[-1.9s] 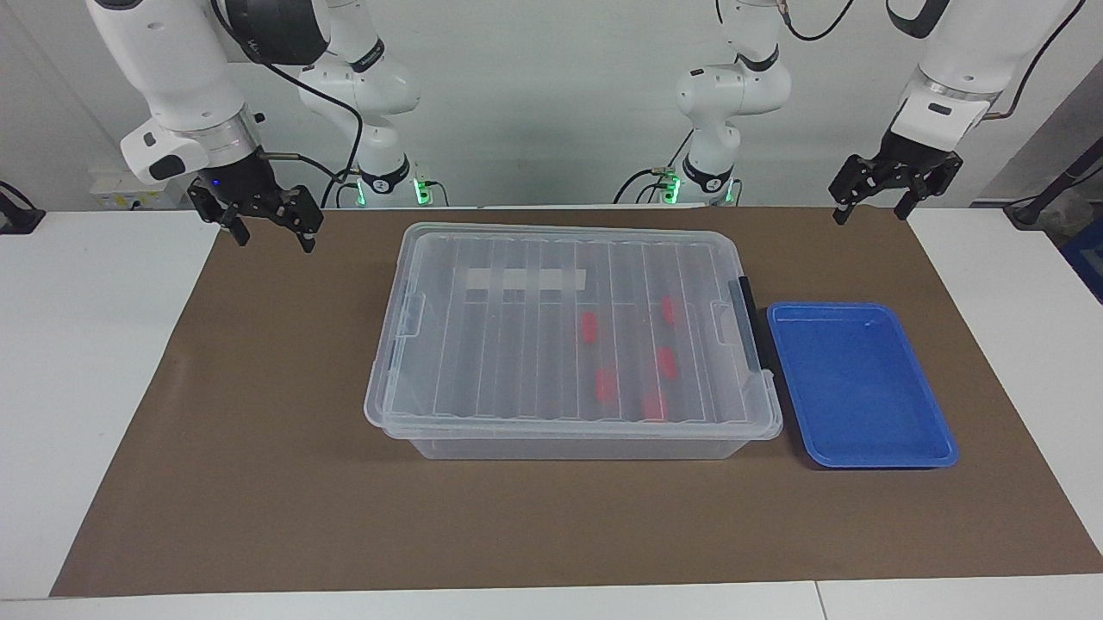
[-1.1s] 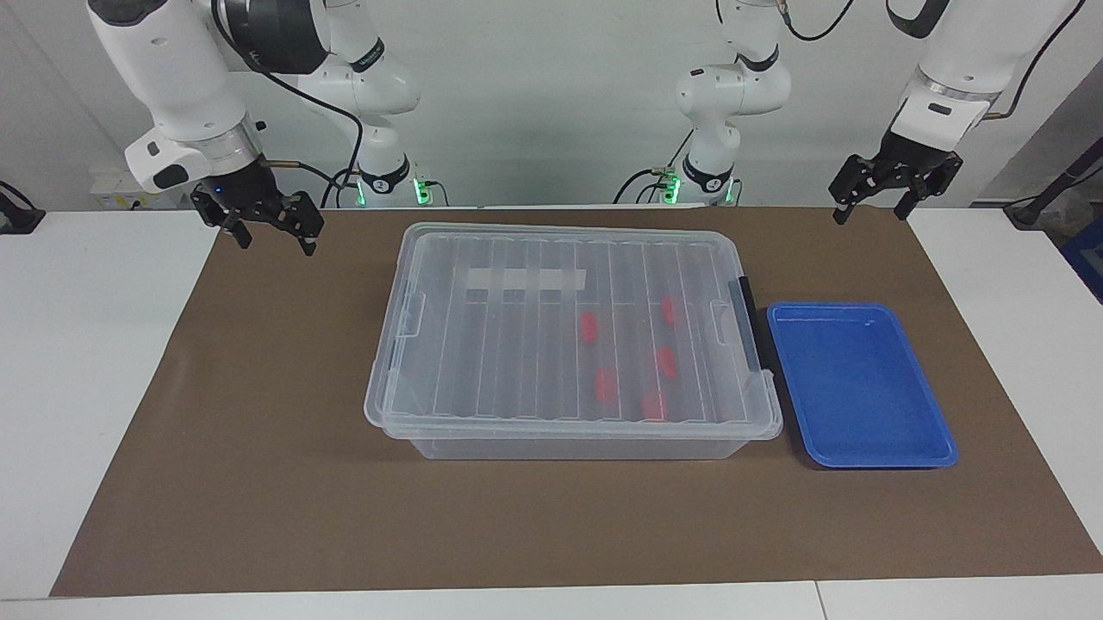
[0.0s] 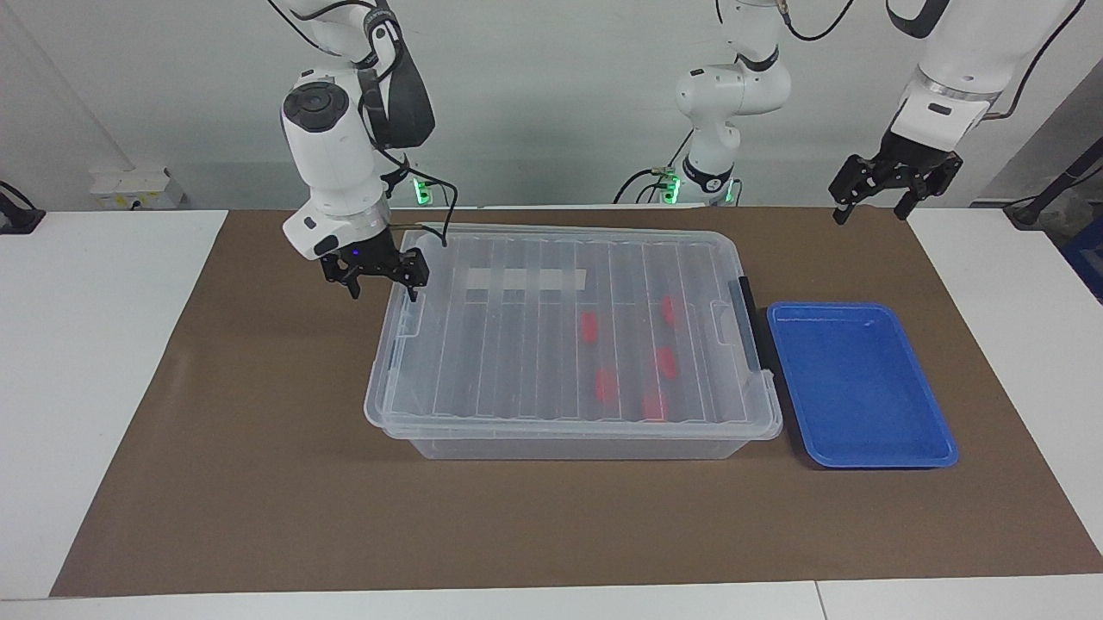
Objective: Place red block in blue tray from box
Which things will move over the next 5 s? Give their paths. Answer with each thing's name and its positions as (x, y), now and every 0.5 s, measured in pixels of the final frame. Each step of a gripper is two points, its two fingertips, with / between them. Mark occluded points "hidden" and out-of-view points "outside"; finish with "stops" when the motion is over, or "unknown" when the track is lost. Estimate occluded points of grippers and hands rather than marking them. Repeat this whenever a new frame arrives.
clear plastic lid: (570, 327) (568, 327) (524, 327) (473, 326) (445, 325) (429, 325) stops
robot's left gripper: (844, 219)/(901, 214) (844, 219)/(901, 214) (844, 219)/(901, 214) (844, 219)/(901, 214) (834, 219)/(892, 215) (732, 243)/(782, 231) (667, 303)/(714, 293) (666, 340)/(711, 329) (651, 364)/(694, 354) stops
robot's right gripper: (357, 295)/(410, 298) (342, 295)/(394, 299) (288, 301)/(341, 302) (249, 302)/(304, 300) (221, 300)/(276, 297) (211, 298)/(265, 296) (203, 277)/(262, 276) (215, 236)/(277, 245) (206, 234)/(267, 244) (220, 234)/(280, 243) (219, 234)/(280, 243)

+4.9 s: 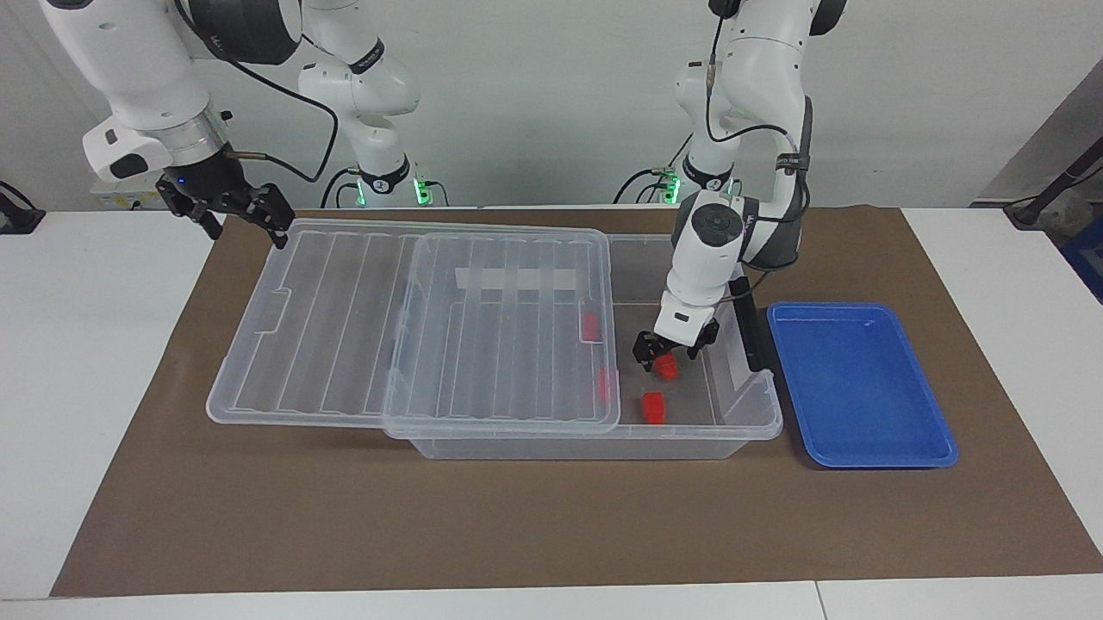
clear plastic lid: (424, 324) (424, 324) (424, 324) (424, 324) (424, 324) (424, 324) (445, 325) (498, 327) (537, 327) (558, 329) (565, 329)
red block: (664, 363) (666, 363) (672, 362) (688, 351) (713, 328) (775, 295) (852, 306) (878, 335) (873, 356) (852, 372) (849, 373)
robot's left gripper: (648, 369)/(689, 357) (652, 369)/(682, 361) (660, 367)/(675, 363) (681, 356)/(696, 350) (687, 341)/(701, 333) (751, 289)/(766, 281) (867, 300)/(886, 298) (865, 336)/(883, 336) (856, 363)/(873, 364) (841, 374)/(858, 375) (838, 374)/(860, 374)
robot's right gripper: (219, 234)/(280, 243) (218, 235)/(279, 244) (216, 235)/(277, 244) (218, 246)/(272, 254) (218, 291)/(222, 291) (220, 319)/(220, 319) (254, 324)/(255, 324) (312, 325)/(312, 325) (354, 321)/(355, 321) (369, 319)/(369, 319) (378, 317)/(379, 317)

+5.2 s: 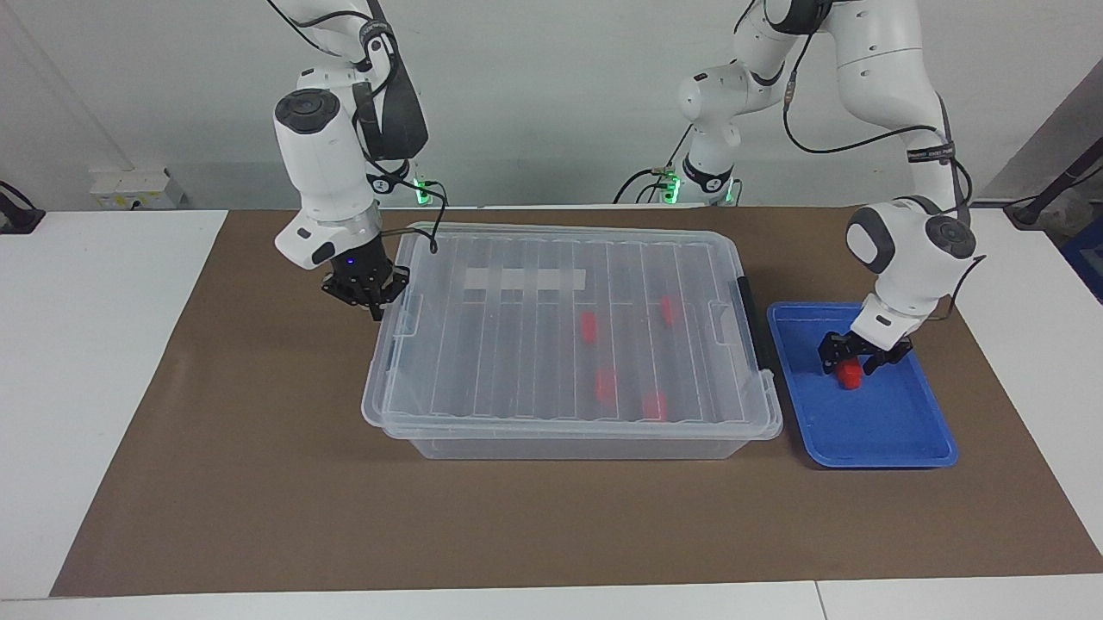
robot's left gripper: (831, 369)/(868, 369) (867, 297)/(920, 297) (849, 251)/(907, 254) (822, 221)/(882, 227) (806, 220)/(865, 222) stops
robot's right gripper: (379, 317)/(379, 317) (379, 317)/(379, 317) (380, 317)/(381, 317) (384, 316)/(384, 316) (339, 301)/(346, 301) (233, 273)/(283, 280) (201, 237)/(262, 246) (209, 229)/(271, 238) (216, 227)/(277, 234) stops

